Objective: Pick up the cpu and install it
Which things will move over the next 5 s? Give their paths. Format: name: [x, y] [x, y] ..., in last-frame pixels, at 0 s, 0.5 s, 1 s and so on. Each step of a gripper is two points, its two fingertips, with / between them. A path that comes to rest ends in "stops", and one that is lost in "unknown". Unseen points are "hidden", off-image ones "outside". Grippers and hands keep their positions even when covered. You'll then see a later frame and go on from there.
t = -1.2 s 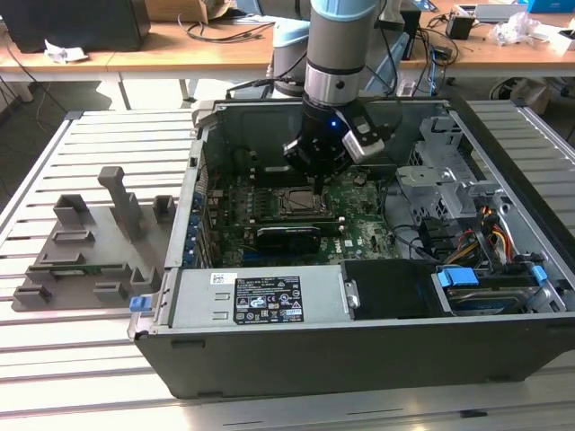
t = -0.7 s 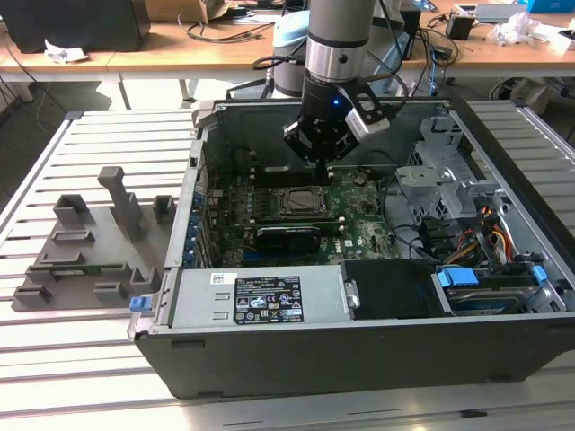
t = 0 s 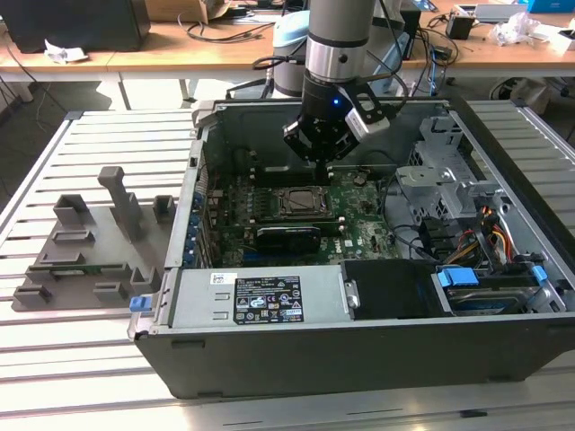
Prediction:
gripper: [318, 181]/[318, 181] [319, 182]/[318, 182] [320, 190]/[320, 190] [322, 198]/[322, 198] [322, 198]/[321, 198] [320, 203]/[319, 203] [307, 209]/[307, 209] [299, 215]/[299, 215] [290, 221]/[289, 222] [281, 224]/[281, 224] [277, 224]/[276, 224]

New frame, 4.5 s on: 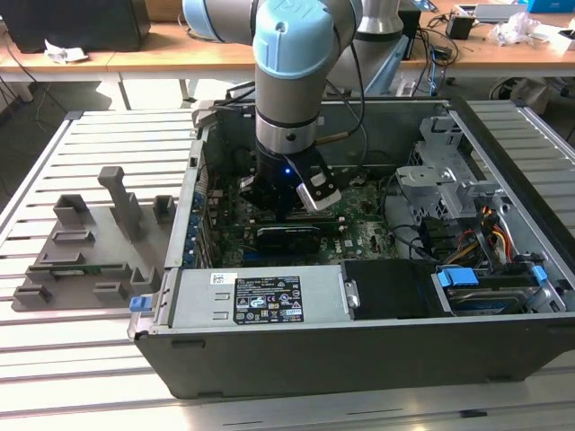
gripper: [281, 224]/[281, 224] [277, 224]/[276, 224] [276, 223]/[276, 223] [275, 221]/[275, 221] [275, 219]/[275, 219] [277, 218]/[277, 218] [278, 214]/[277, 215] [284, 209]/[284, 209] [296, 207]/[296, 207] [309, 204]/[309, 204] [312, 204]/[312, 204]

